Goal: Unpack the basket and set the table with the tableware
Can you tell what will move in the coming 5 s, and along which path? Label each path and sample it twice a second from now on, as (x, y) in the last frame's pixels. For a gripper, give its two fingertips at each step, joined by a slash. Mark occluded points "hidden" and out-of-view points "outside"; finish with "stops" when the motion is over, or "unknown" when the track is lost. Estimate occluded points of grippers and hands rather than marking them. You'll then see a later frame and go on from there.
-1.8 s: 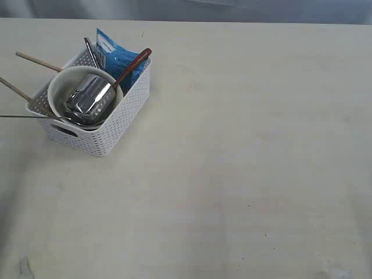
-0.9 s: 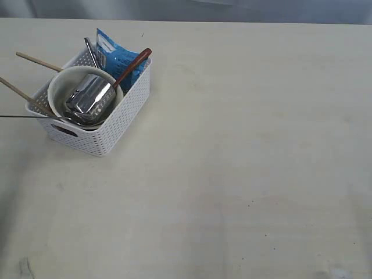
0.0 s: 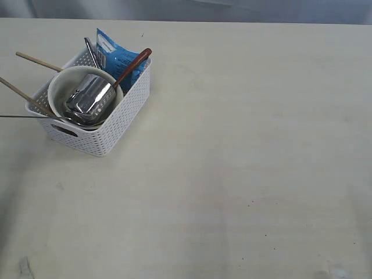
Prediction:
robot's left gripper: outside outside outside outside outside outside outside outside (80, 17)/(105, 28) (126, 54)/(144, 69) (129, 55)/(146, 70)

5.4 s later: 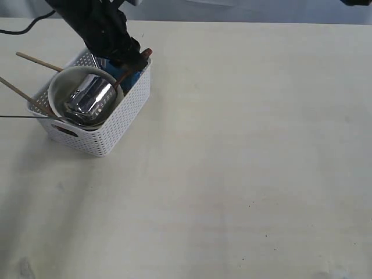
red-brown wooden spoon: (126, 75) (126, 75) (124, 75) (124, 64) (124, 50) (145, 24) (166, 13) (183, 9) (195, 9) (200, 10) (203, 10)
robot's left gripper: (124, 61)/(141, 75) (128, 66)/(143, 78) (133, 68)/(139, 73) (139, 51)/(145, 55) (145, 27)/(151, 32) outside outside outside outside outside outside
robot's right gripper: outside outside outside outside outside outside outside (220, 5)/(236, 3) (195, 7)/(213, 1) (192, 5)/outside (193, 2)/outside

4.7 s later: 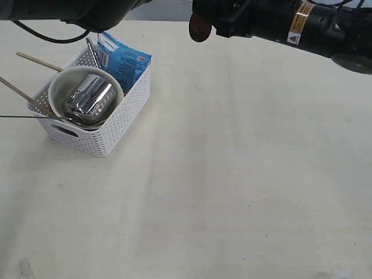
red-brown wooden spoon: (201, 7) (205, 11) (208, 16) (211, 14) (212, 12) (215, 19) (262, 24) (270, 73) (275, 100) (282, 124) (269, 145)
robot's right gripper: (193, 4)/outside outside outside outside outside (198, 2)/(200, 1) (252, 18)/(254, 19) (251, 81)/(252, 82) (256, 104)/(257, 106) (266, 133)/(268, 135) (248, 158)/(250, 159)

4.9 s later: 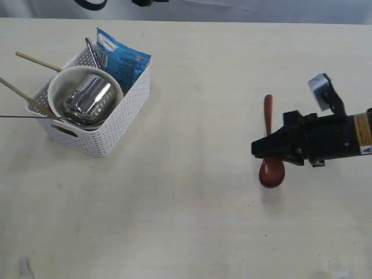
red-brown wooden spoon: (270, 147) (257, 130) (263, 155) (256, 164) (250, 174) (248, 177) stops
robot's right gripper: (251, 152)/(253, 154) (242, 133)/(244, 135) (249, 161)/(252, 162) (251, 173)/(254, 174) (241, 171)/(256, 178) (242, 165)/(259, 172) (273, 93)/(295, 95) outside (284, 136)/(314, 142) (252, 143)/(277, 144) (239, 145)/(263, 146)

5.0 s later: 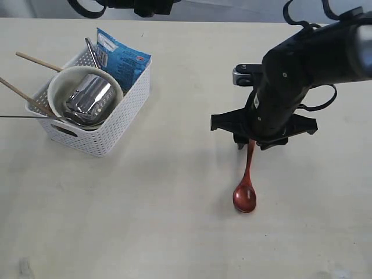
red-brown wooden spoon: (248, 177) (253, 178) (259, 180) (263, 180) stops
robot's left gripper: outside outside outside outside outside/(183, 8) (73, 10)/(102, 26) (17, 53)/(51, 68) outside/(21, 99) outside outside outside
robot's right gripper: (239, 145)/(263, 146) (239, 148)/(262, 149) (251, 154)/(260, 153) (245, 157)/(271, 155) (235, 95)/(265, 87) (184, 65)/(209, 52) (202, 60)/(223, 40) (201, 57)/(222, 37) stops

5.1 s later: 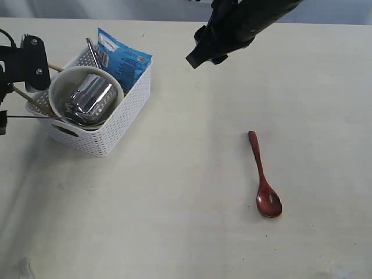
silver fork: (48, 119) (48, 119) (48, 118) (52, 115) (55, 112) (57, 117) (42, 90) (96, 87) (124, 102) (137, 109) (150, 117)
robot's left gripper: outside (5, 102)/(5, 133) (5, 100)/(6, 128) (3, 110)/(3, 121) outside (1, 122)/(0, 123) outside (26, 66)/(25, 68) (52, 58)/(51, 59) (92, 68)/(92, 69) (96, 64)/(95, 65)
robot's right gripper: (198, 56)/(221, 37) (197, 56)/(220, 37) (196, 55)/(219, 37) (196, 54)/(218, 36) (194, 50)/(217, 32) (194, 49)/(217, 31) (194, 49)/(216, 31) (200, 50)/(220, 24) (162, 70)/(176, 42) (142, 73)/(160, 44) (113, 104)/(132, 76)

